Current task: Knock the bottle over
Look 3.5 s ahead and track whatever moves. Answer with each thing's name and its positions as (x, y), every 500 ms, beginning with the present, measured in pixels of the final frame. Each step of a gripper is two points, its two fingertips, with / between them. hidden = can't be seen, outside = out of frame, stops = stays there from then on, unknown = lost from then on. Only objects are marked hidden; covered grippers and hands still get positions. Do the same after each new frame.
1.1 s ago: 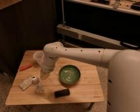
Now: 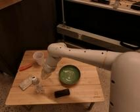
clear plastic bottle: (37, 85) (37, 85) (37, 85) (37, 85) (34, 86) (29, 87) (23, 89) (18, 91)
robot's right gripper: (42, 78)/(41, 77) (42, 78)/(41, 76) (42, 78)/(41, 77) (41, 80)/(40, 79) (37, 83)/(37, 81) (31, 86)/(30, 84) (21, 85)/(20, 84) (22, 87)/(21, 86)

